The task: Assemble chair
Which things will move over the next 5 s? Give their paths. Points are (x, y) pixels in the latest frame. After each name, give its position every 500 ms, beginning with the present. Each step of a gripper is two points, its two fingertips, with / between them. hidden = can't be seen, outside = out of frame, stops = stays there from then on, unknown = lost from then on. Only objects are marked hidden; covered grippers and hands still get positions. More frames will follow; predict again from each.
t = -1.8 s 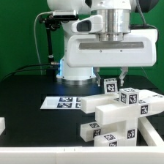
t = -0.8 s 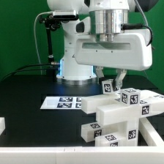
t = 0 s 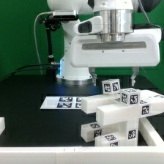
gripper: (100, 85)/(128, 85) (100, 88)/(126, 86) (105, 87)/(121, 87) (108, 87)/(120, 88) (107, 87)/(117, 89) (100, 88)/(127, 89) (98, 89)/(123, 87) (102, 88)/(118, 87) (104, 88)/(116, 88) (105, 87)/(116, 89) (98, 87)/(123, 89)

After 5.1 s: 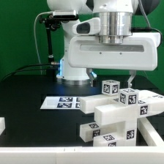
gripper: (97, 87)/(125, 88) (99, 89)/(124, 87) (106, 88)/(118, 88) (105, 88)/(116, 89) (106, 88)/(116, 90) (100, 88)/(127, 89) (100, 89)/(125, 87) (105, 88)/(120, 87) (105, 87)/(121, 89) (109, 87)/(121, 90) (105, 86)/(126, 90)

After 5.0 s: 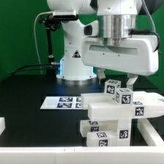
white tagged cube nut: (112, 87) (112, 88) (112, 88) (113, 88) (113, 88) (114, 88) (114, 88) (114, 88) (113, 88) (112, 89) (109, 89)
gripper: (105, 86)/(126, 90) (101, 87)/(128, 88) (100, 90)/(125, 89) (107, 89)/(119, 89) (106, 89)/(118, 90) (106, 88)/(118, 91) (98, 88)/(126, 89) (104, 89)/(129, 88) (108, 89)/(124, 88) (110, 89)/(122, 89) (105, 89)/(116, 90)

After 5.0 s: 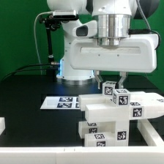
white chair assembly: (118, 117) (118, 117) (115, 117) (110, 118) (109, 118) (109, 118) (109, 118) (106, 118) (104, 118) stops
gripper: (105, 89)/(116, 90) (107, 89)/(115, 90) (109, 89)/(113, 91) (109, 90)/(109, 92) (111, 89)/(118, 94) (106, 91)/(127, 93) (97, 91)/(125, 91) (105, 91)/(117, 92) (107, 91)/(117, 92) (102, 91)/(122, 93) (97, 66)/(122, 65)

